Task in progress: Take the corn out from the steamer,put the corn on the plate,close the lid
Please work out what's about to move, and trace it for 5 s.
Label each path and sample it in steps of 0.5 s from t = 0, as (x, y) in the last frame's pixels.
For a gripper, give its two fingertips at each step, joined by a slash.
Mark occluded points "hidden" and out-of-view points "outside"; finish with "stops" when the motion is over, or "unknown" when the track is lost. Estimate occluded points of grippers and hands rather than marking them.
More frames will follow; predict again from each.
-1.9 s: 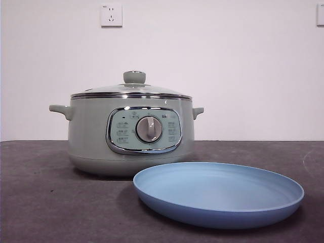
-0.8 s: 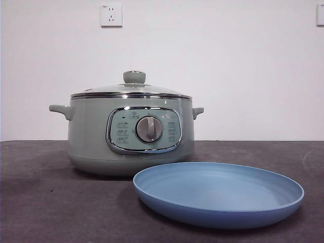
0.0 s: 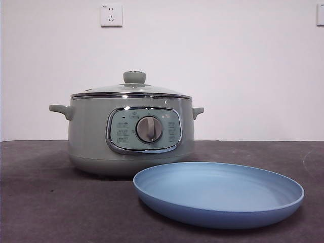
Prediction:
glass lid with knob: (132, 89) (132, 89) (132, 89) (132, 89) (132, 89) (132, 89) (132, 89) (132, 89) (132, 89) (129, 86) (102, 29)
left gripper: outside outside outside outside (102, 38)/(131, 22) (117, 69)/(146, 59) (125, 81)/(155, 73) (125, 84)/(154, 78) (131, 84)/(150, 83) (129, 82)/(148, 80) outside

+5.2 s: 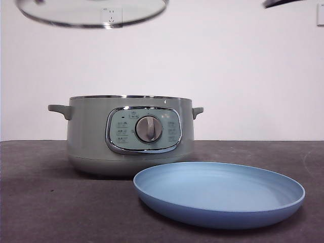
glass lid with knob: (92, 8) hidden hidden hidden hidden hidden hidden hidden hidden hidden (79, 4)
yellow corn cob: hidden hidden hidden hidden hidden (151, 43) hidden (243, 97) (244, 171) (241, 184) (241, 184)
right gripper: (230, 0)/(264, 6) (170, 18)/(206, 49) (123, 73)/(162, 86) (110, 114)/(150, 120) (111, 129)/(143, 133) (137, 43)/(158, 38) outside (215, 98)/(241, 90) (216, 165)/(241, 160) (217, 156)/(248, 157) (234, 67)/(284, 94)

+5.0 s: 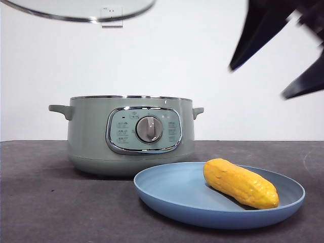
glass lid with knob: (77, 2) (121, 53) (132, 75) (133, 84) (131, 88) stops
left gripper: outside (120, 41)/(142, 38) (131, 64)/(152, 63) (133, 73)/(152, 73) (130, 82)/(150, 82) (130, 82)/(150, 82) (131, 84)/(150, 83) (130, 83)/(151, 82) (123, 81)/(154, 76) (99, 41)/(131, 21) outside
right gripper: (231, 70)/(283, 97) (289, 0)/(317, 38) outside outside outside outside outside outside outside (289, 7)/(323, 36) (301, 18)/(323, 48)

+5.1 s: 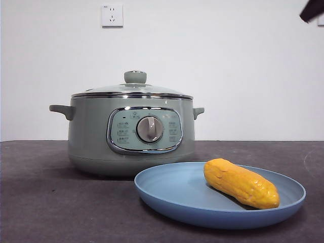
right gripper: (303, 20)/(323, 51) (318, 37)/(323, 68) (317, 37)/(323, 68) (317, 37)/(323, 68) (317, 37)/(323, 68) (317, 37)/(323, 68) (317, 37)/(323, 68) (317, 37)/(323, 68) (318, 38)/(323, 69) outside outside

